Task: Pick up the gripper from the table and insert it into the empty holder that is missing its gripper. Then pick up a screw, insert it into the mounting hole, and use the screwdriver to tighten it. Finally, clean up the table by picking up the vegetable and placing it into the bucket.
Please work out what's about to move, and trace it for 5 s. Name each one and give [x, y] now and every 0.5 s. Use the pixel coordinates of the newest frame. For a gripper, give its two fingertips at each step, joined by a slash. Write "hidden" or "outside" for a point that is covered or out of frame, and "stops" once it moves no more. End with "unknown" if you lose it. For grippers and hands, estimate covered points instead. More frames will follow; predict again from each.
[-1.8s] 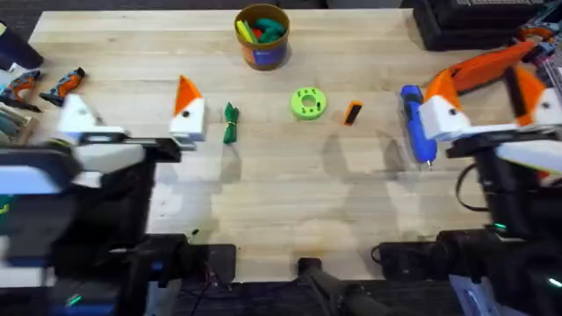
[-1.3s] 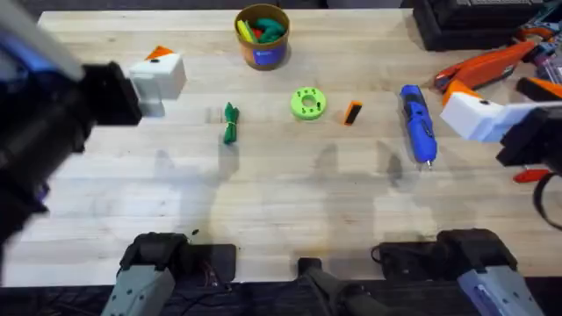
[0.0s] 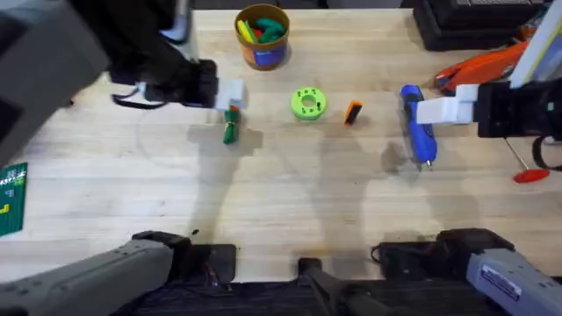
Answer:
left gripper: [171, 104]/[235, 107] [188, 111]/[235, 115] [204, 118]/[235, 122] [192, 109]/[227, 112] [161, 90]/[214, 90] [129, 70]/[200, 68] [112, 62]/[208, 56] [115, 62]/[217, 54] [104, 72]/[207, 59] [91, 86]/[192, 66] [77, 100]/[178, 73]

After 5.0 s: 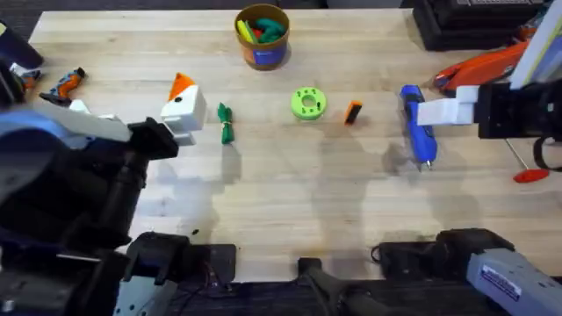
left gripper: [77, 100]/[178, 73] [125, 104]/[213, 90] [164, 107]/[242, 107] [187, 107]/[261, 125] [202, 110]/[274, 146] [212, 113]/[279, 161] [214, 115]/[280, 162] [217, 117]/[282, 165] [220, 119]/[283, 169] stops

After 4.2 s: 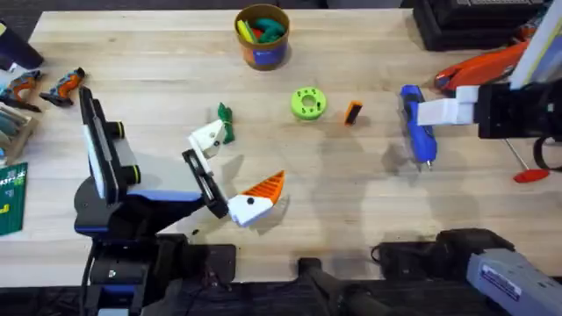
right gripper: [433, 111]/[510, 111] [433, 111]/[510, 111] [433, 111]/[510, 111] [431, 114]/[509, 114] [409, 107]/[482, 108] [358, 98]/[422, 101] [342, 91]/[398, 98] [340, 101]/[388, 111] [343, 105]/[377, 113] [347, 109]/[367, 114] [350, 111]/[359, 114]

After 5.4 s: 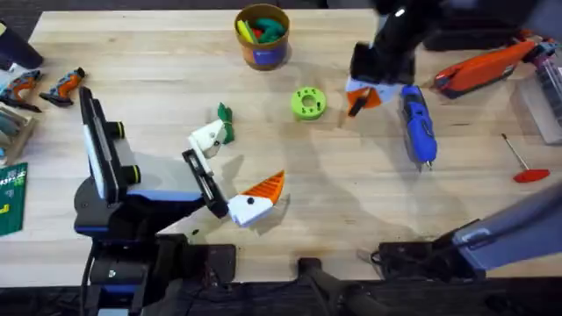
orange gripper finger with black pad: [357, 105] [364, 54] [333, 48] [298, 75] [286, 90] [272, 113] [261, 127] [259, 128] [252, 133] [242, 140] [238, 142]
right gripper: [354, 106]/[363, 109] [360, 54]/[369, 63] [334, 50]/[343, 63] [308, 79]/[313, 89] [298, 91]/[303, 102] [284, 113]/[289, 122] [274, 126]/[279, 134] [271, 127]/[276, 136] [265, 131]/[271, 140] [256, 136]/[263, 146] [252, 138]/[259, 147]

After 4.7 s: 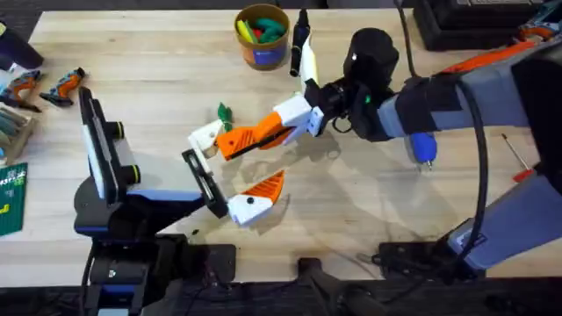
orange gripper finger with black pad: [238, 142] [238, 142] [238, 141] [237, 140] [235, 137] [226, 139] stops
left gripper: [221, 120]/[284, 170] [221, 120]/[284, 170] [221, 120]/[284, 170] [220, 119]/[283, 169] [221, 120]/[284, 170] [221, 120]/[283, 170] [235, 124]/[283, 171] [249, 128]/[284, 171] [255, 130]/[284, 171] stops
right gripper: [252, 138]/[259, 147] [252, 138]/[259, 147] [252, 137]/[259, 147] [251, 135]/[258, 145] [247, 133]/[254, 141] [234, 133]/[241, 142] [239, 115]/[246, 130] [244, 97]/[250, 117] [267, 86]/[281, 101] [303, 80]/[331, 82] [329, 77]/[368, 69]

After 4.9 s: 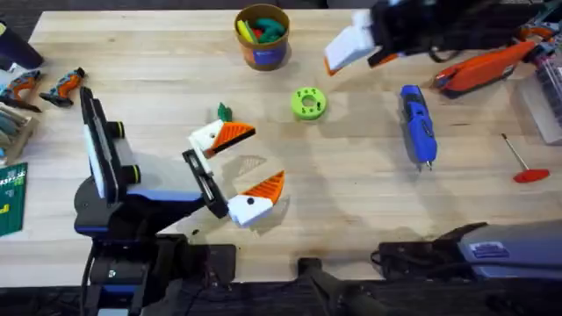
small black screw: [319, 105] [319, 105] [319, 105] [319, 105] [319, 105] [319, 105] [319, 105] [319, 105] [319, 104] [316, 54] hidden
right gripper: [331, 75]/[371, 67] [322, 87]/[358, 77] [313, 100]/[345, 87] [307, 111]/[334, 97] [309, 112]/[328, 102] [312, 111]/[325, 104] [314, 110]/[322, 105] [316, 108]/[321, 106] [317, 106]/[321, 104] [314, 55]/[319, 54] [260, 77]/[265, 75]

